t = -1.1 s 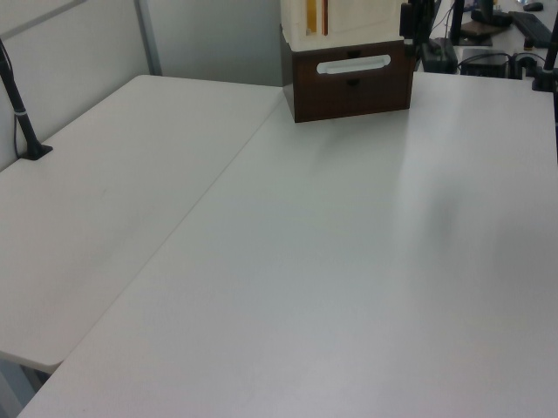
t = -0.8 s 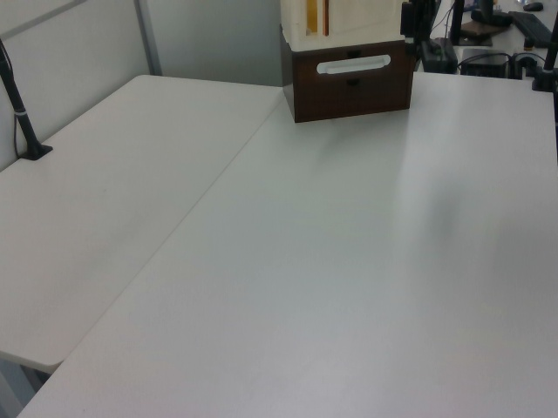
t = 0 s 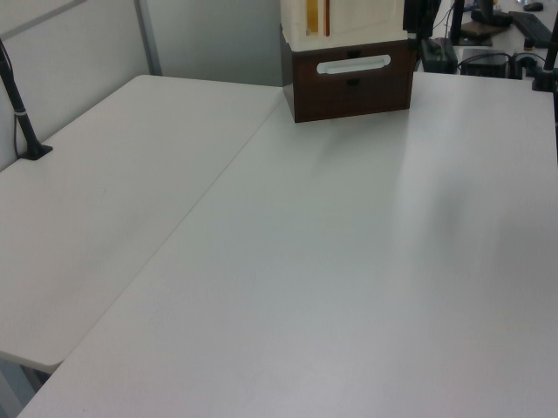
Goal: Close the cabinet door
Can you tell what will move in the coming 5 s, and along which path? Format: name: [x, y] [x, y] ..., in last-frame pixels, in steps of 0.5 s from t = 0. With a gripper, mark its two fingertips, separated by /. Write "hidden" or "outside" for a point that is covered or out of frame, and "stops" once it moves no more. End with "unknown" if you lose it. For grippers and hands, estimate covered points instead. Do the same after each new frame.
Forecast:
gripper: [426, 39]/[413, 52] [423, 48]/[416, 54] [402, 40]/[400, 42] [378, 28]/[376, 29] [368, 11]/[365, 13] [358, 6]/[355, 7] outside [362, 0]/[358, 1] [374, 32]/[368, 33] [399, 41]/[379, 50] [409, 55]/[395, 69]

